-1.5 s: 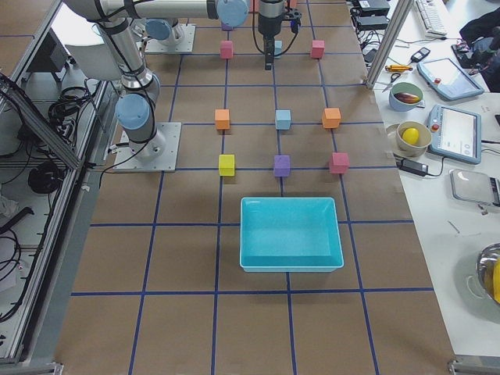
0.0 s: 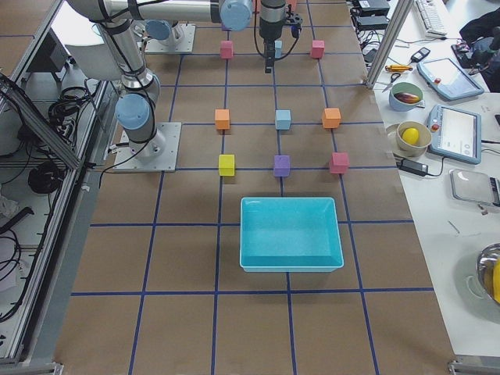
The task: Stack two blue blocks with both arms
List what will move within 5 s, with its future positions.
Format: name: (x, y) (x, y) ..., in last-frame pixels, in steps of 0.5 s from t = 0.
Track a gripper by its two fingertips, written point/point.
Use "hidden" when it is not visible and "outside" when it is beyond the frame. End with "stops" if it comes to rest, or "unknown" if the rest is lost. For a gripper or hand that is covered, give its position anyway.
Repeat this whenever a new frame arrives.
light blue block: (283, 120) (283, 120) (283, 120) (283, 120) (285, 118) (296, 110) (308, 90) (310, 85) stops
left gripper: (268, 73)/(268, 67) (277, 92)/(277, 85) (287, 110)/(287, 103) (287, 120)/(287, 112) (285, 123)/(285, 116) (295, 114)/(295, 107) (307, 95)/(307, 88) (309, 89)/(309, 82) (309, 87)/(309, 80) (309, 85)/(309, 78) (312, 82)/(312, 75)
right gripper: outside outside (272, 34)/(272, 28) (273, 41)/(273, 35) (274, 50)/(274, 44) (275, 51)/(275, 45) (275, 52)/(275, 45) (275, 51)/(275, 45) (276, 50)/(276, 44) (279, 49)/(279, 43) (291, 46)/(291, 39)

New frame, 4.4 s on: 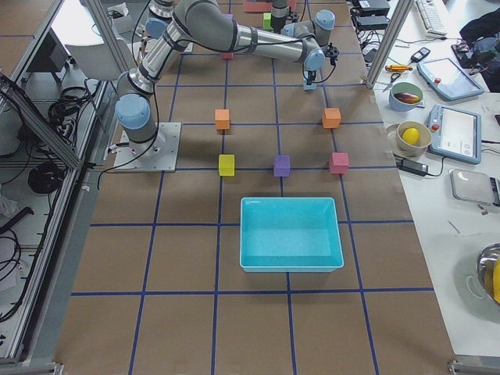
left gripper: (309, 85)/(309, 78) (312, 82)/(312, 75) (315, 80)/(315, 73) (314, 79)/(314, 72) (298, 76)/(298, 70) (282, 74)/(282, 67) (269, 72)/(269, 65) (267, 70)/(267, 64) (262, 70)/(263, 63) stops
right gripper: (276, 50)/(276, 44) (289, 46)/(289, 40) (301, 43)/(301, 37) (312, 43)/(312, 37) (312, 54)/(312, 47) (312, 64)/(312, 58) (312, 74)/(312, 67) (311, 75)/(311, 68) (312, 76)/(311, 68) (311, 58)/(310, 50) outside

